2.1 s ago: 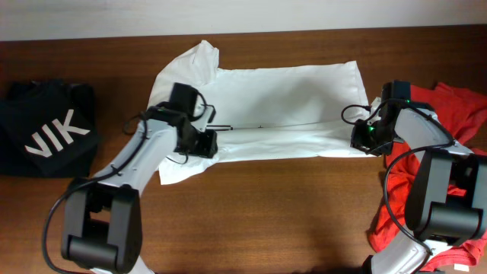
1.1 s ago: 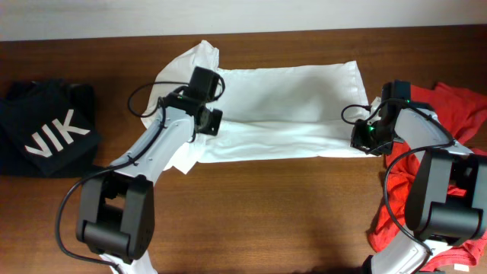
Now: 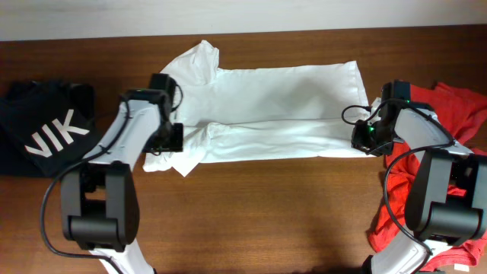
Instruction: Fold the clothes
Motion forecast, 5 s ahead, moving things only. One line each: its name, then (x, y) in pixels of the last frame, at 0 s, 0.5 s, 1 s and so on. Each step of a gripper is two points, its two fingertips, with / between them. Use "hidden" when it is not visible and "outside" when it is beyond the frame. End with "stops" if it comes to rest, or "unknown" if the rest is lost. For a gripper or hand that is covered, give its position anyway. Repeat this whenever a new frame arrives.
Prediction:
white t-shirt: (253, 113) (253, 113) (253, 113) (253, 113) (253, 113) (252, 118) (248, 128) (247, 135) (247, 139) stops
robot's left gripper: (157, 148)/(176, 148) (166, 154)/(179, 151) (174, 147)/(174, 147) (156, 122)/(178, 114) (149, 151)/(172, 144) (149, 159)/(169, 154) (156, 161)/(162, 159) (127, 193)/(136, 190) (135, 164)/(142, 161) (155, 150)/(162, 147) (153, 150)/(164, 146)
robot's right gripper: (353, 146)/(361, 149) (353, 146)/(361, 149) (353, 146)/(361, 149) (353, 146)/(361, 149) (354, 145)/(363, 149) (367, 141)/(378, 144) (368, 153)/(368, 153) (368, 179)/(368, 179) (373, 147)/(378, 148) (350, 145)/(352, 146) (346, 137)/(351, 138)

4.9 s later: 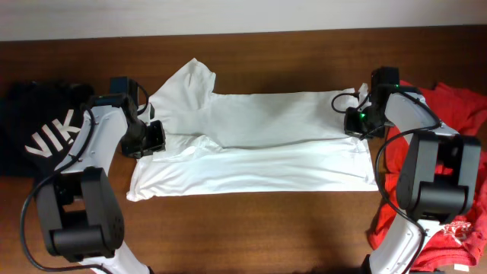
white t-shirt: (247, 139) (247, 139) (247, 139) (247, 139) (247, 140) (247, 141) (247, 141) (247, 141) (250, 153) (250, 162) (250, 165)
robot's left gripper: (153, 150)/(163, 147) (151, 115)/(166, 112) (152, 75)/(173, 74) (165, 76)/(184, 76) (178, 82)/(178, 82) (174, 94)/(174, 94) (174, 96)/(174, 96) (172, 96)/(172, 96) (158, 107)/(158, 107) (151, 136)/(151, 136) (150, 172)/(156, 170)
robot's right gripper: (346, 132)/(351, 133) (353, 125)/(362, 127) (359, 118)/(370, 120) (356, 119)/(367, 121) (353, 107)/(371, 111) (347, 85)/(364, 88) (339, 85)/(355, 88) (349, 98)/(349, 98) (366, 109)/(367, 109) (372, 128)/(372, 128) (367, 159)/(372, 159)

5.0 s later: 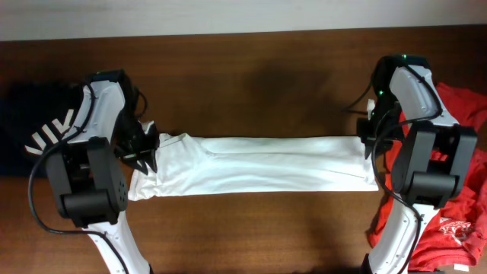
robot's left gripper: (150, 172)/(156, 170) (152, 161)/(161, 159) (182, 141)/(195, 139) (200, 149)/(200, 149) (209, 159)/(214, 158) (204, 145)/(211, 144) (198, 157)/(201, 157) (217, 161)/(220, 161) (195, 154)/(201, 153) (168, 164)/(171, 163) (159, 159)/(163, 158)
robot's right gripper: (367, 159)/(372, 159) (366, 157)/(373, 158) (358, 154)/(365, 155) stops

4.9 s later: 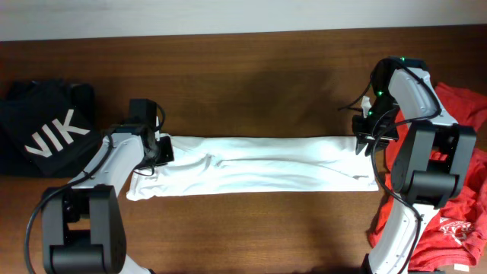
white t-shirt: (250, 165) (250, 165) (250, 165) (250, 165) (250, 165) (248, 165) (243, 165) (234, 164) (223, 164) stops
robot's left gripper: (157, 157)/(161, 156) (142, 152)/(154, 148) stops
robot's right gripper: (357, 153)/(365, 155) (359, 156)/(372, 158) (357, 166)/(370, 167) (361, 165)/(375, 166) (359, 164)/(376, 166) (355, 166)/(359, 167) (363, 157)/(363, 157) (311, 148)/(311, 148) (269, 154)/(269, 154) (258, 158)/(259, 157) (244, 159)/(253, 155)

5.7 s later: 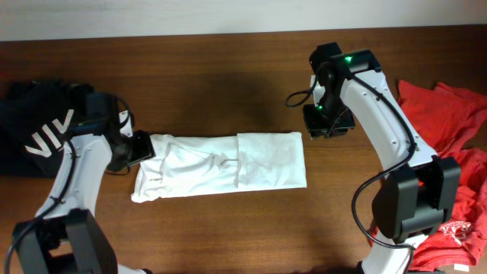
white t-shirt: (221, 164) (221, 164) (209, 162) (196, 159) (210, 162) (220, 164) (223, 164) (226, 164) (226, 164) (234, 162) (242, 160)
robot's left gripper: (131, 157)/(152, 150) (140, 169)/(161, 164) (157, 167)/(157, 167) (126, 134)/(126, 134) (211, 140)/(211, 140) (223, 143)/(223, 143) (242, 154)/(261, 160) (189, 113)/(207, 112) (185, 132)/(202, 131) (177, 158)/(192, 158) (182, 163)/(195, 163)
robot's right gripper: (313, 137)/(325, 136) (313, 137)/(326, 136) (316, 136)/(331, 135) (336, 131)/(353, 130) (336, 131)/(353, 130) (336, 132)/(353, 131) (336, 132)/(353, 131) (304, 138)/(318, 136) (238, 178)/(246, 172) (257, 185)/(267, 178) (287, 148)/(301, 142)

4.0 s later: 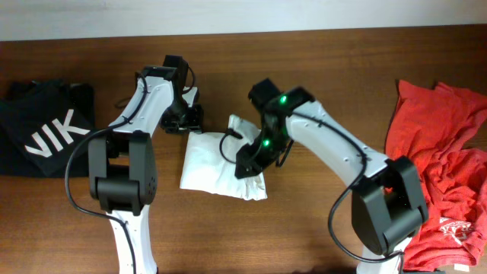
white t-shirt: (226, 164) (234, 162) (242, 160) (241, 156) (202, 140) (162, 123) (123, 111) (85, 114) (47, 117) (45, 120) (43, 123)
robot's left gripper: (185, 132)/(202, 131) (177, 158)/(192, 158) (182, 163)/(195, 163) (210, 112)/(228, 112) (244, 140)/(248, 139) (210, 121)/(211, 121) (118, 87)/(119, 87) (50, 80)/(51, 80) (9, 100)/(34, 92) (27, 91)/(66, 79) (124, 119)/(160, 116)
robot's right gripper: (238, 178)/(246, 172) (257, 185)/(267, 178) (287, 148)/(301, 142) (299, 143)/(313, 138) (301, 146)/(314, 141) (323, 140)/(337, 138) (345, 140)/(359, 139) (345, 140)/(360, 139) (345, 141)/(360, 140) (328, 137)/(361, 137) (335, 133)/(370, 138)

